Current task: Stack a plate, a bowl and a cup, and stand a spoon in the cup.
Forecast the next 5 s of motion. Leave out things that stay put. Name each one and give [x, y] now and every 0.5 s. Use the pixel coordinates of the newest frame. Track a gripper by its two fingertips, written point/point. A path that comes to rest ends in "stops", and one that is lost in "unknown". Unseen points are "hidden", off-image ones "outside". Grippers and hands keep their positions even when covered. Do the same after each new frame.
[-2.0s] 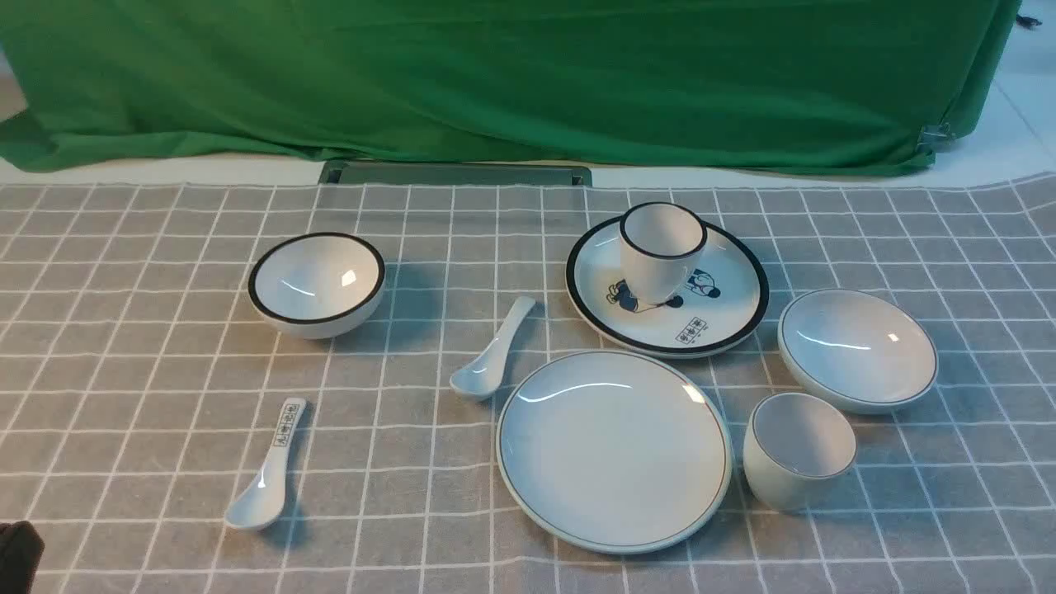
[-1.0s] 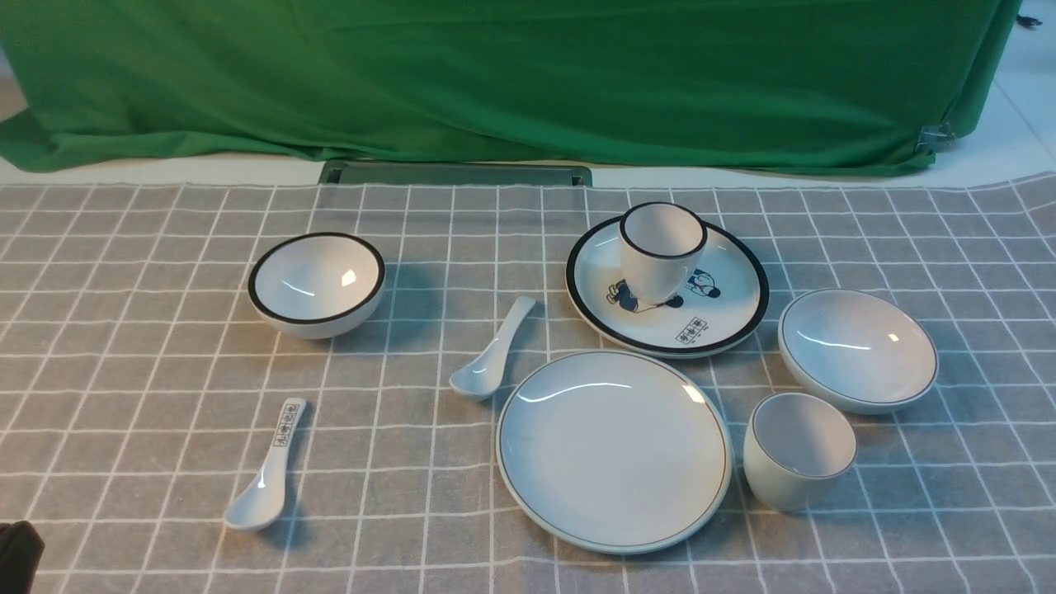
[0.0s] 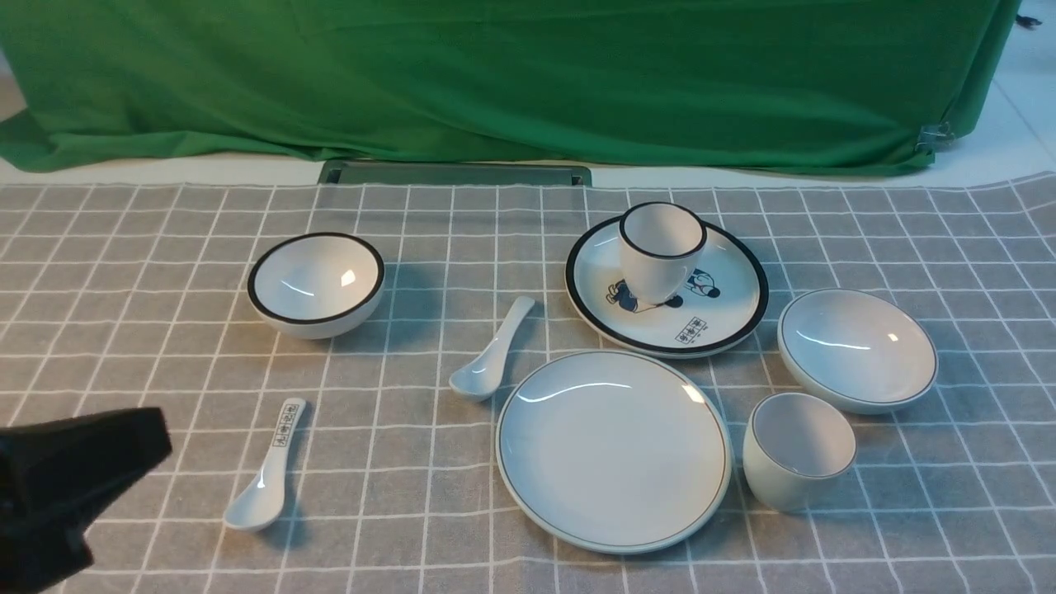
white bowl with thin rim line: [856, 351] [856, 351] [856, 351] [856, 351] [856, 351] [856, 351] [856, 351] [854, 350] [877, 304] [834, 306] [737, 358]
robot's left gripper: [142, 433]/[144, 433] [300, 448]/[303, 449] [287, 387]/[289, 389] [253, 369]/[256, 371] [260, 391]/[262, 393] stops
robot's right gripper: outside outside outside outside [1007, 323]/[1035, 318] [916, 343]/[970, 350] [895, 361]/[933, 367] [896, 372]/[928, 376] [921, 320]/[930, 321] [1007, 212]/[1019, 212] [692, 336]/[701, 333]

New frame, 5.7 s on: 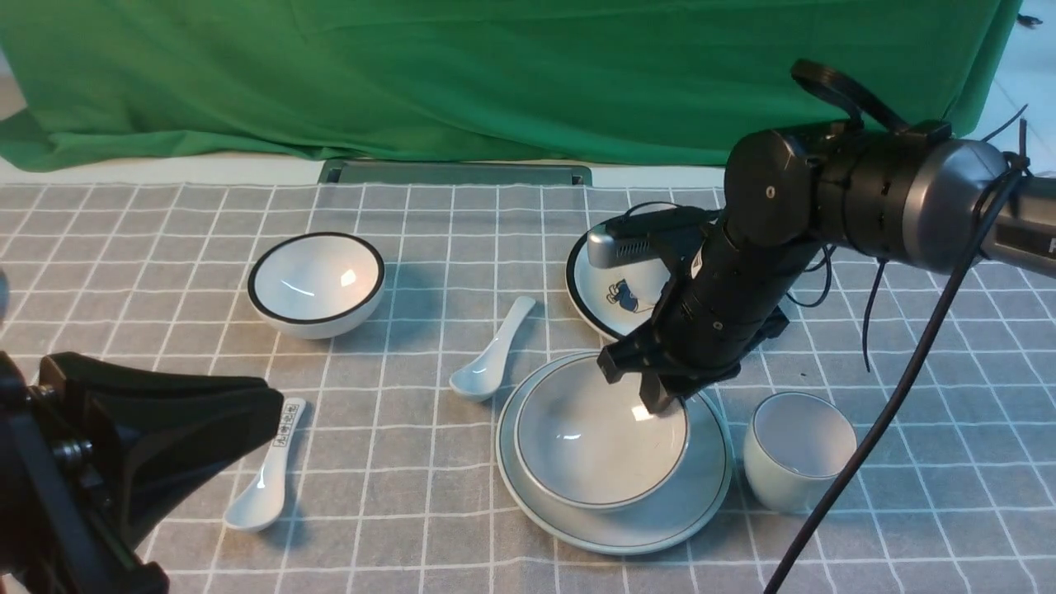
white cup with thin rim line: [799, 450] [799, 450] [799, 450] [802, 452] [694, 409] [624, 392] [615, 409] stops
robot's left gripper: [264, 405]/[266, 407] [268, 413]/[270, 415] [269, 413]/[271, 415] [270, 413]/[272, 415] [270, 410]/[272, 413] [270, 410]/[272, 413] [292, 424]/[294, 426] [373, 396]/[375, 397] [386, 392]/[388, 393] [426, 377]/[428, 378] [481, 301]/[487, 304]
robot's right gripper: [653, 390]/[667, 385] [696, 327]/[737, 304] [759, 444]/[799, 403] [756, 466]/[768, 454] [620, 373]/[627, 365] [585, 415]/[592, 408] [559, 372]/[609, 326] [792, 237]/[799, 230] [882, 312]/[888, 306] [914, 317]/[920, 311] [1002, 335]/[1010, 328]

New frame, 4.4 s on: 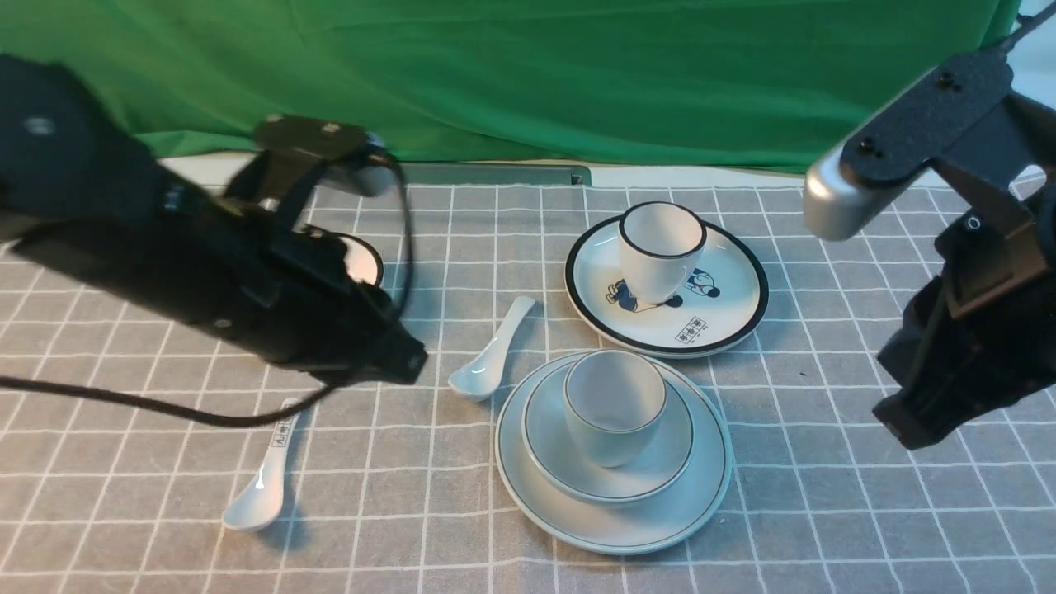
plain white ceramic spoon: [492, 351] [492, 351] [492, 351] [484, 351] [483, 291] [560, 273] [628, 246] [620, 174] [610, 172] [593, 177] [646, 230]
robot's left gripper: [411, 370]/[413, 371] [474, 307]/[478, 309] [491, 309]/[527, 325] [494, 332]/[516, 342] [501, 312]/[511, 317] [583, 209]/[597, 216] [653, 169]/[668, 179] [645, 131]/[662, 141] [645, 132]/[663, 142] [610, 136]/[628, 142] [662, 206]/[678, 215]
robot's right gripper: [895, 311]/[901, 305] [987, 326]/[994, 320] [1025, 335]/[1033, 329] [1025, 336]/[1032, 329] [1038, 332]/[1046, 325] outside outside outside outside stops

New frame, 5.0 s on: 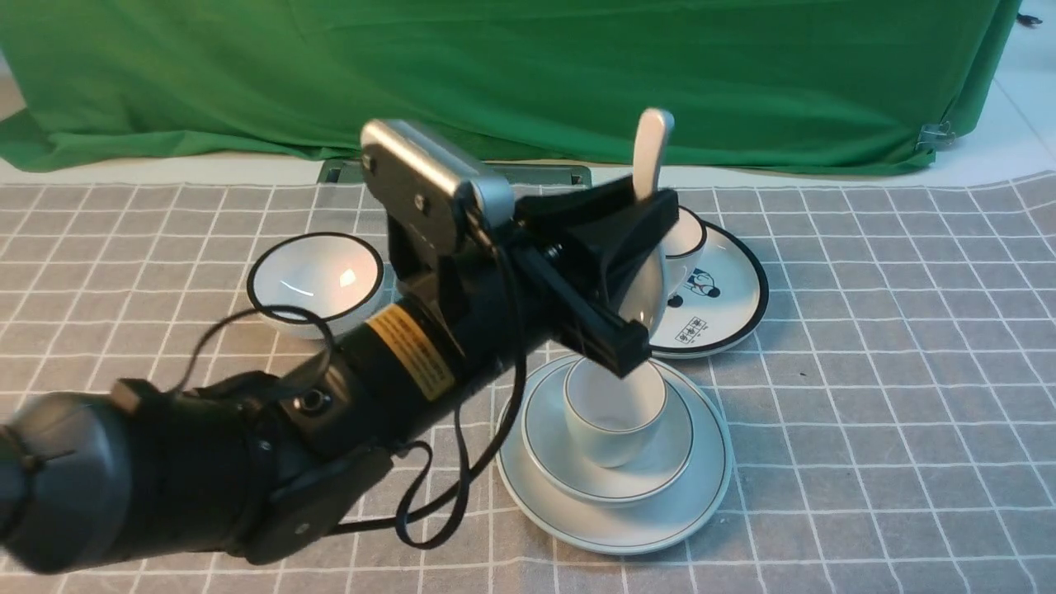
plain white ceramic spoon: [645, 226] [651, 283] [633, 326] [629, 346] [634, 363] stops
robot's left gripper: [659, 197]/[675, 206] [669, 263]/[683, 272] [652, 291]/[666, 299] [642, 307]/[669, 325] [542, 252]/[594, 274] [344, 284]/[345, 284] [243, 514]/[244, 515] outside stops

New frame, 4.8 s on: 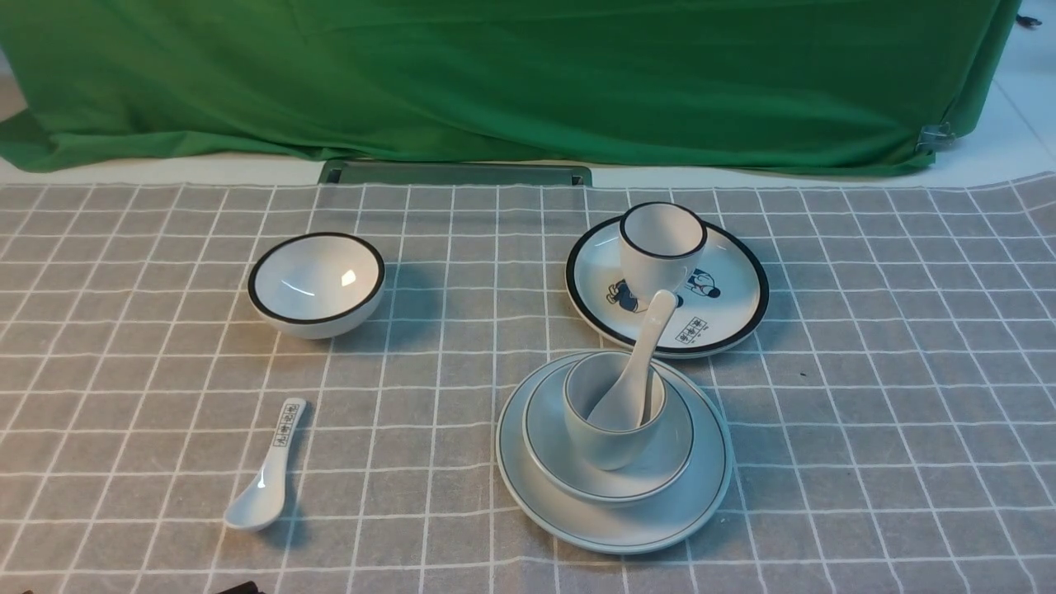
robot's left gripper: outside [251, 583]/[253, 585] [75, 442]/[78, 442] outside outside stops

